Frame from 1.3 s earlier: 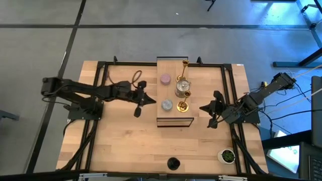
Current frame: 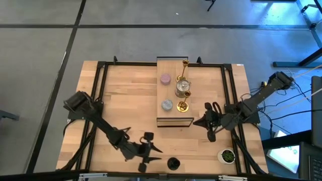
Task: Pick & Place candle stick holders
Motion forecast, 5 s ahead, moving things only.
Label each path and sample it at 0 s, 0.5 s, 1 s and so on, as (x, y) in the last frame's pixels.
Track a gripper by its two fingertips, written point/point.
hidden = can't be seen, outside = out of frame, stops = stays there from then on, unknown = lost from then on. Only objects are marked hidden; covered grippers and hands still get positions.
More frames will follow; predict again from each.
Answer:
black candlestick holder: (174, 163) (174, 163) (174, 163) (174, 163) (174, 163) (174, 163) (174, 159) (170, 134) (166, 110) (164, 94) (164, 85)
robot's left gripper: (162, 153)/(161, 158) (167, 156)/(167, 163) (172, 160)/(171, 167) (174, 160)/(172, 166) (177, 162)/(175, 168) (176, 163)/(175, 166) (176, 164)/(176, 164) (171, 154)/(171, 154) (167, 110)/(167, 111) (167, 96)/(167, 96) (166, 87)/(166, 87)
robot's right gripper: (193, 124)/(193, 123) (198, 133)/(198, 133) (198, 132)/(198, 132) (197, 133)/(197, 133) (197, 133)/(197, 133) (197, 133)/(197, 133) (197, 134)/(197, 133) (197, 134)/(197, 134) (194, 135)/(194, 135) (193, 133)/(193, 133) (198, 122)/(198, 122)

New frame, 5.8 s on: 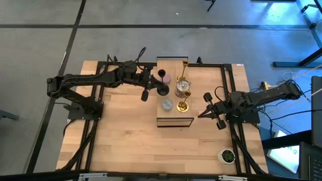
robot's left gripper: (164, 85)/(164, 85) (164, 82)/(164, 83) (165, 84)/(165, 84) (166, 85)/(166, 85) (167, 87)/(167, 87) (167, 87)/(167, 87) (167, 87)/(167, 87) (167, 87)/(167, 88) (167, 86)/(167, 88) (167, 85)/(166, 91) (160, 87)/(159, 95)

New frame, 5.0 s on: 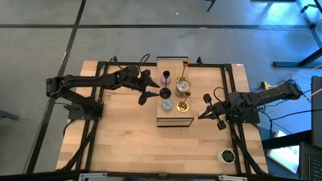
robot's left gripper: (160, 87)/(159, 95) (158, 109)/(155, 117) (154, 143)/(149, 153) (171, 154)/(168, 165) (173, 157)/(169, 168) (174, 148)/(173, 159) (179, 134)/(176, 145) (181, 129)/(179, 138) stops
robot's right gripper: (198, 118)/(198, 118) (198, 118)/(198, 118) (200, 121)/(200, 121) (201, 141)/(201, 141) (208, 129)/(208, 129) (213, 113)/(212, 113) (210, 108)/(210, 108) (212, 107)/(212, 107) (207, 102)/(207, 101) (204, 99)/(204, 99) (203, 99)/(203, 99)

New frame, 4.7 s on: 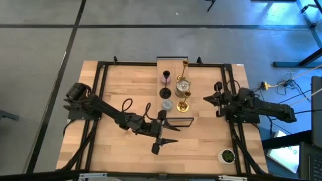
robot's left gripper: (180, 131)/(178, 141) (180, 131)/(178, 141) (178, 130)/(177, 138) (164, 128)/(164, 128) (145, 111)/(145, 111) (138, 109)/(138, 109) (134, 106)/(134, 106) (129, 106)/(129, 106) (128, 108)/(128, 108) stops

